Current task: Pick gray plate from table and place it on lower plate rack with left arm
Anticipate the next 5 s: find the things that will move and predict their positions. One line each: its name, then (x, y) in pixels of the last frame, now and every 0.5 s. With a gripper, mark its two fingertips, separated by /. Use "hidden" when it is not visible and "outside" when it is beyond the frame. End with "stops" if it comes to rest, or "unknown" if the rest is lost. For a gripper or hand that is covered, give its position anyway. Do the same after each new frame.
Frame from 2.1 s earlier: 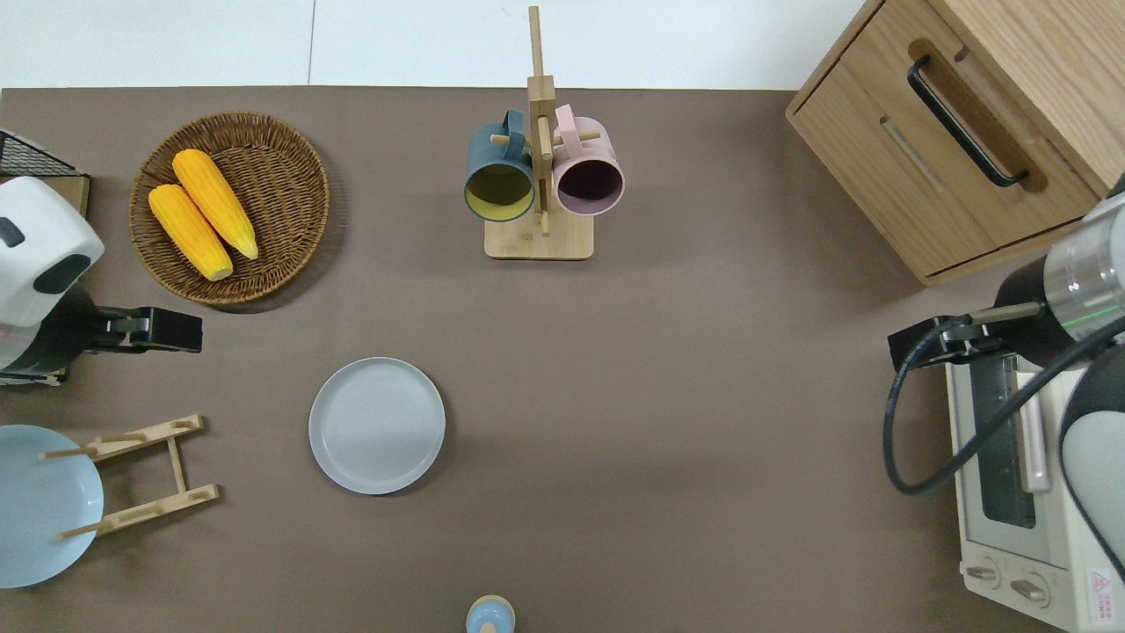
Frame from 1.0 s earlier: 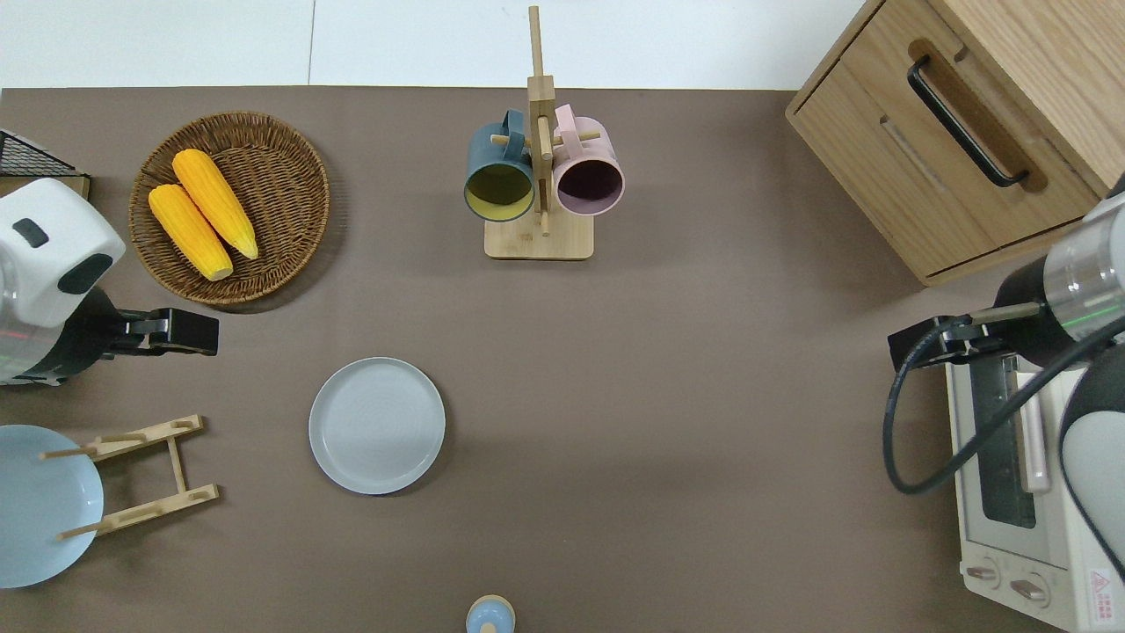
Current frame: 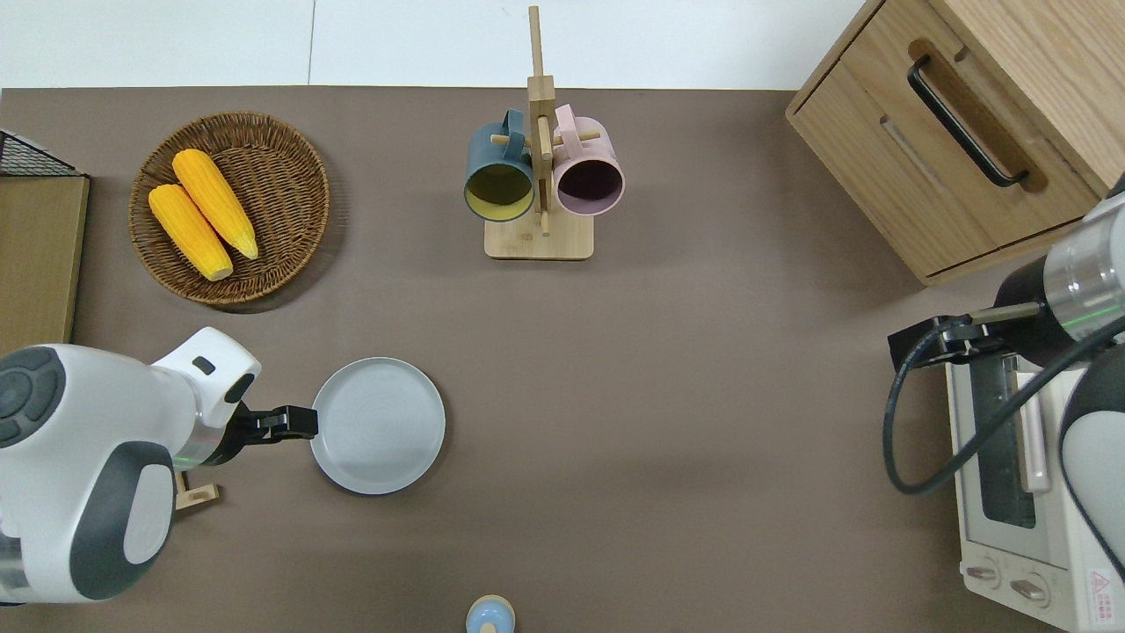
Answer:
gray plate: (376, 426) (376, 426) (377, 426) (383, 433) (383, 427) (374, 421) (325, 424) (232, 428) (147, 438) (83, 466) (32, 493)
left gripper: (316, 422)/(316, 429) (343, 443)/(340, 450) (347, 436)/(343, 448) (337, 436)/(336, 445) (335, 429)/(333, 439) (318, 418)/(316, 428) (266, 415)/(265, 425) (175, 415)/(175, 424) (95, 420)/(96, 429) (44, 440)/(45, 449) (6, 455)/(7, 464)

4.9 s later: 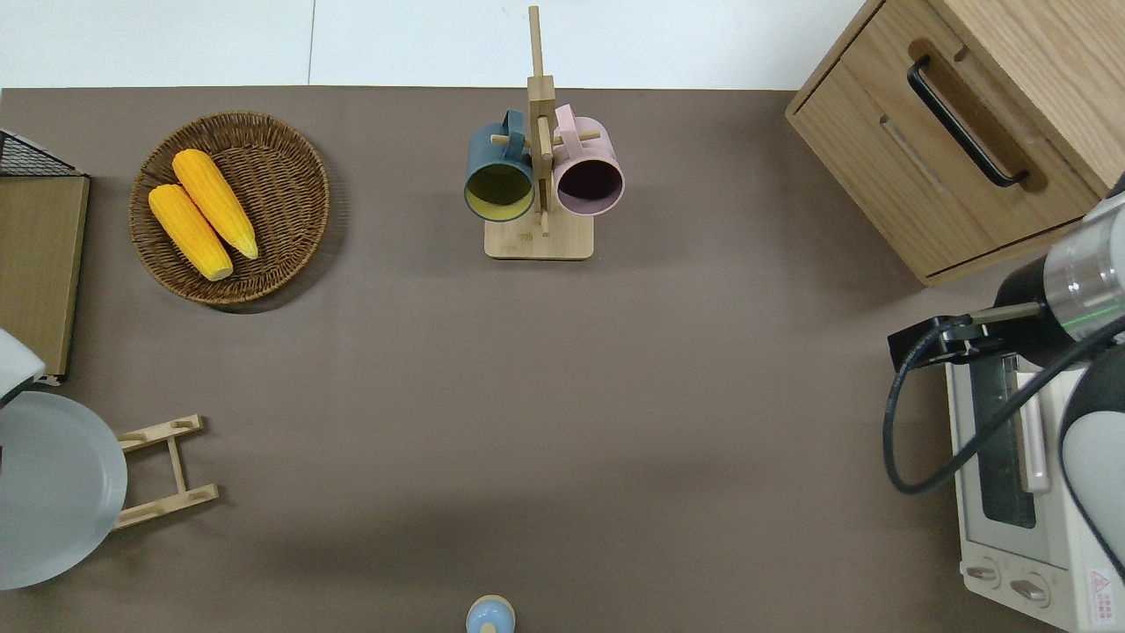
gray plate: (28, 491) (59, 502) (90, 491) (98, 487) (110, 479) (123, 471) stops
left gripper: (0, 457)/(2, 466) (47, 443)/(44, 450) (91, 427)/(86, 434) (102, 423)/(97, 430) (128, 419)/(122, 426) (159, 415)/(153, 422) (164, 412)/(152, 421) (169, 410)/(152, 421) (191, 402)/(171, 417) (237, 388)/(222, 408) (239, 373)/(231, 387)

